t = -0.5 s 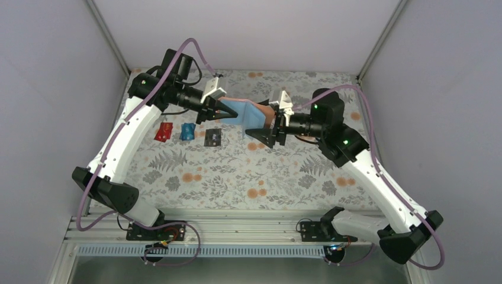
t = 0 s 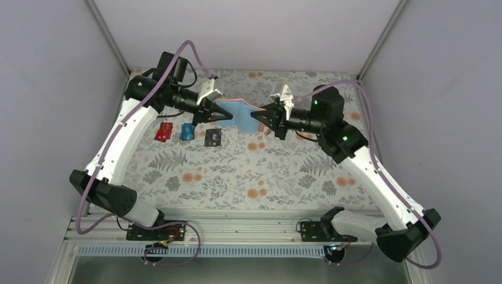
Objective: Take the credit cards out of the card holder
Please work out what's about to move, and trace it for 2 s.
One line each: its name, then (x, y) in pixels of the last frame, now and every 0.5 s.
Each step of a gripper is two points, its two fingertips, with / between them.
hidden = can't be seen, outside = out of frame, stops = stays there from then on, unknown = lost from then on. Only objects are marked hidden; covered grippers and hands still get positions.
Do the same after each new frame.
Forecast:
brown card holder with blue sleeves: (241, 115) (247, 136) (250, 166) stops
robot's left gripper: (232, 113)/(232, 117) (205, 102)/(218, 122) (196, 96)/(212, 114) (169, 89)/(192, 100) (160, 121)/(184, 126)
robot's right gripper: (252, 113)/(253, 112) (253, 143)/(253, 143) (262, 140)/(276, 142) (325, 97)/(351, 100) (318, 127)/(341, 131)

